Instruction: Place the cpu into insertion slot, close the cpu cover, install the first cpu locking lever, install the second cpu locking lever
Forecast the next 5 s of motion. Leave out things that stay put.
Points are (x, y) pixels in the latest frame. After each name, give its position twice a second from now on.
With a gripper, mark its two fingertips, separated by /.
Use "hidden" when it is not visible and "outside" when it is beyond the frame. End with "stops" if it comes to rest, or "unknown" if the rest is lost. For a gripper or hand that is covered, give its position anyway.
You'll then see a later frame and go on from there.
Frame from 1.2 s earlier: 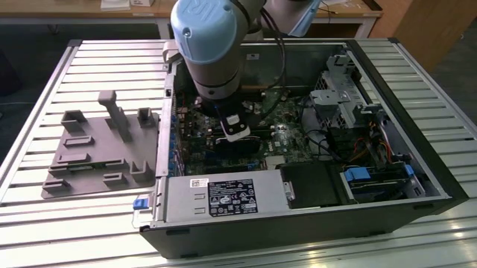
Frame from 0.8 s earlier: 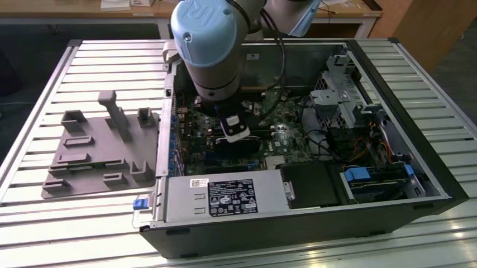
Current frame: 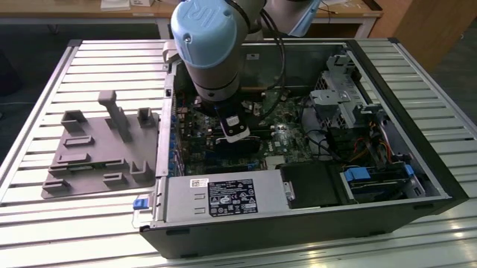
gripper: (229, 124)/(228, 124) (229, 122)/(228, 122) (229, 119)/(229, 119) (229, 116)/(229, 116) (229, 114)/(229, 114) (229, 113)/(229, 113) (230, 116)/(230, 116) (233, 116)/(233, 116) (238, 116)/(237, 116) (241, 117)/(241, 117) (242, 118)/(242, 118)

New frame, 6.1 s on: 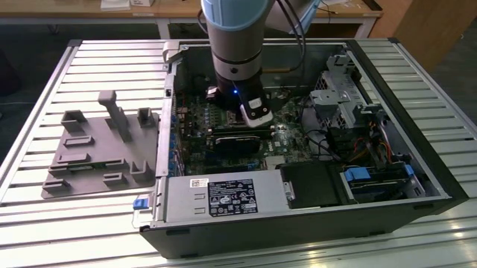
gripper: (240, 120)/(240, 120) (238, 122)/(238, 122) (237, 123)/(237, 123) (236, 124)/(236, 124) (236, 125)/(236, 125) (236, 126)/(236, 126) (235, 126)/(235, 125) (234, 125)/(234, 125) stops

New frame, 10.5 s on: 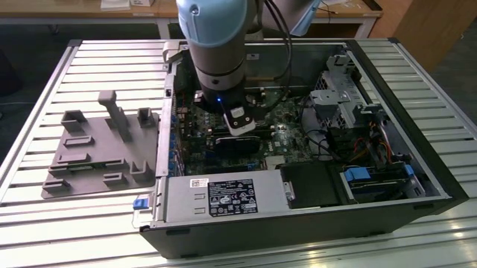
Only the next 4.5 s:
gripper: (230, 122)/(229, 122) (231, 123)/(231, 123) (236, 123)/(236, 123) (241, 123)/(241, 123) (243, 123)/(243, 123) (244, 121)/(244, 121) (245, 119)/(245, 119) (245, 116)/(245, 116) (245, 113)/(245, 113) (247, 112)/(247, 112)

